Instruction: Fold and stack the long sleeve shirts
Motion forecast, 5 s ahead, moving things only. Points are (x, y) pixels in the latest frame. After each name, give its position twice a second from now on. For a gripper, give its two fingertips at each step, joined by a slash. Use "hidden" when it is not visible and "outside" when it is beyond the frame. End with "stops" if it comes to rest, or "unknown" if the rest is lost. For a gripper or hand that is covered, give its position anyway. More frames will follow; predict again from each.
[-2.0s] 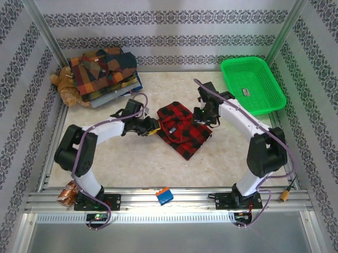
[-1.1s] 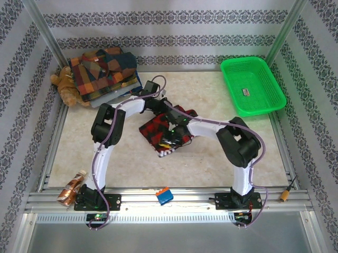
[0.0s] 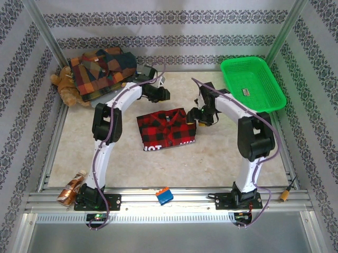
red and black plaid shirt: (166, 130) (166, 130) (164, 130) (164, 130) (165, 130) (165, 130) (166, 129) (170, 127) (171, 126) (162, 104) (157, 88)
robot's left gripper: (164, 99)/(168, 98) (163, 106)/(167, 106) (168, 108)/(171, 108) (173, 111)/(176, 110) (158, 85)/(171, 82) (126, 121)/(143, 117) (133, 134)/(148, 131) (144, 128)/(154, 128) (151, 126)/(152, 126) (149, 94)/(150, 94) (147, 75)/(148, 75)
robot's right gripper: (189, 123)/(199, 125) (186, 123)/(194, 124) (183, 119)/(185, 119) (181, 118)/(183, 118) (182, 122)/(193, 124) (186, 103)/(201, 105) (183, 106)/(199, 107) (183, 107)/(198, 108) (183, 106)/(197, 107) (183, 103)/(197, 104) (183, 103)/(197, 105)

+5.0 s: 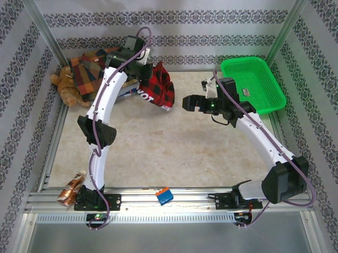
red and black plaid shirt: (156, 87) (150, 68) (140, 51) (126, 45) (120, 43) (113, 48) (107, 62) (104, 64) (102, 66) stops
robot's left gripper: (147, 75)/(148, 75) (142, 60)/(143, 60) (130, 44)/(131, 44) (114, 36)/(115, 36) (107, 35)/(108, 35) (96, 42)/(97, 42) (83, 65)/(84, 65) (70, 79)/(85, 73) (57, 68)/(73, 57) (63, 87)/(82, 77) (89, 129)/(108, 125)
robot's right gripper: (183, 103)/(197, 105) (182, 101)/(196, 104) (181, 101)/(194, 104) (179, 101)/(193, 104) (179, 101)/(192, 104) (179, 101)/(192, 104) (178, 99)/(192, 102) (177, 101)/(191, 104) (184, 99)/(198, 102) (207, 107)/(224, 110) (229, 130)/(247, 134)

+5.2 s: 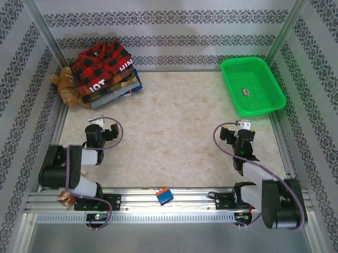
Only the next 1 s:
robot's left gripper: (95, 126)/(113, 124) (101, 118)/(118, 118) (101, 117)/(118, 117)
robot's right gripper: (226, 127)/(245, 130) (221, 115)/(239, 116) (223, 114)/(242, 116)

